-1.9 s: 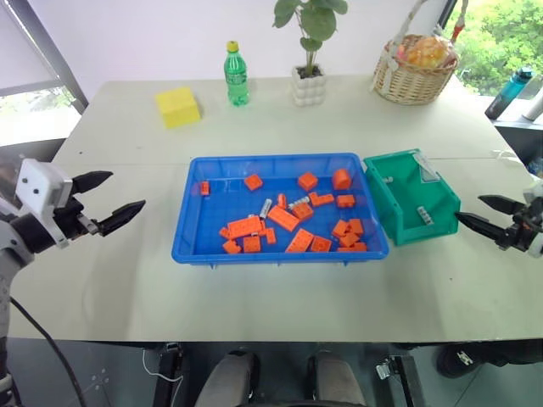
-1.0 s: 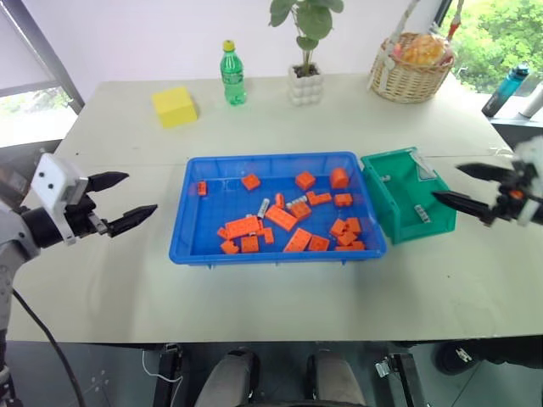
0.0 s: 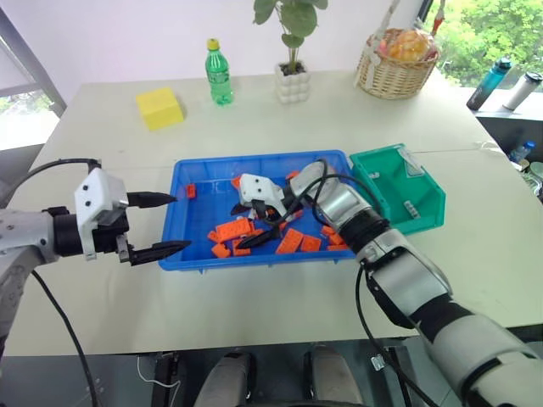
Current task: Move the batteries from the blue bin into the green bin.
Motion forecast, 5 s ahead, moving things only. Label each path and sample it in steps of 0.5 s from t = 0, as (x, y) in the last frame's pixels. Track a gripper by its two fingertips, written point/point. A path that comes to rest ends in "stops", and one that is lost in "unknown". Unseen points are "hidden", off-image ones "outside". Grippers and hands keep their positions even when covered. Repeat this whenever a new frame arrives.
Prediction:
gray battery: (241, 227) (240, 227) (237, 228) (235, 228) (235, 226) (236, 224) (223, 218) (220, 218) (217, 219) (219, 214) (226, 206)
long orange brick: (233, 229) (213, 217) (200, 215) (197, 217) (197, 216) (197, 216) (196, 217) stops
left gripper: (178, 199)/(192, 242) (178, 193)/(194, 236) (180, 191)/(197, 235) (184, 193)/(200, 235) (185, 193)/(201, 235) (185, 189)/(201, 231) (187, 187)/(204, 229) (184, 187)/(201, 229) stops
right gripper: (230, 212)/(236, 247) (213, 200)/(211, 227) (223, 206)/(220, 233) (234, 214)/(231, 243) (235, 213)/(233, 242) (239, 205)/(236, 234) (236, 220)/(235, 228) (229, 215)/(225, 227) (222, 210)/(216, 227) (224, 206)/(219, 221) (230, 201)/(227, 213)

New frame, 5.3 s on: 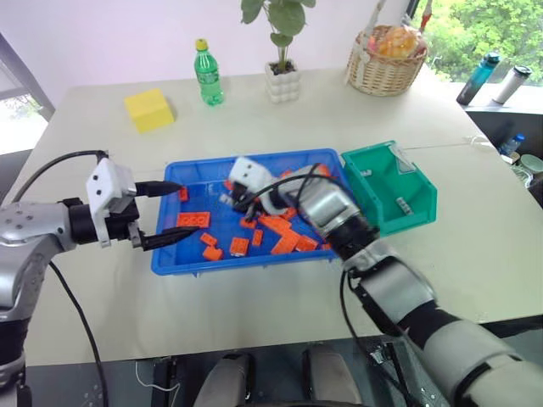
gray battery: (230, 202) (311, 191) (391, 195) hidden hidden (391, 191) hidden (389, 191) hidden hidden hidden
gray battery: hidden (263, 205) (266, 203) (264, 203) (265, 203) (265, 203) (330, 165) (386, 186) hidden hidden hidden
left gripper: (183, 186)/(200, 227) (198, 183)/(213, 225) (210, 177)/(224, 219) (210, 179)/(225, 221) (209, 180)/(225, 222) (208, 180)/(225, 221) (213, 176)/(229, 218) (221, 175)/(234, 216) (219, 174)/(233, 216) (215, 175)/(230, 216) (213, 172)/(229, 214)
right gripper: (233, 198)/(232, 208) (315, 168)/(303, 181) (393, 151)/(372, 164) (299, 167)/(283, 191) (263, 188)/(251, 211) (266, 194)/(257, 210) (342, 151)/(321, 166) (368, 166)/(341, 183) (300, 172)/(279, 194) (293, 183)/(275, 205) (293, 183)/(277, 208)

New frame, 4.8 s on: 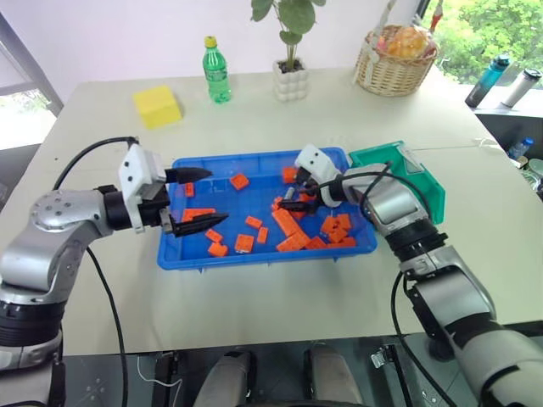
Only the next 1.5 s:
gray battery: (288, 196) (287, 196) (288, 195) (349, 140)
right gripper: (294, 181)/(277, 204) (292, 187)/(277, 215) (288, 188)/(278, 205) (352, 129)/(332, 141)

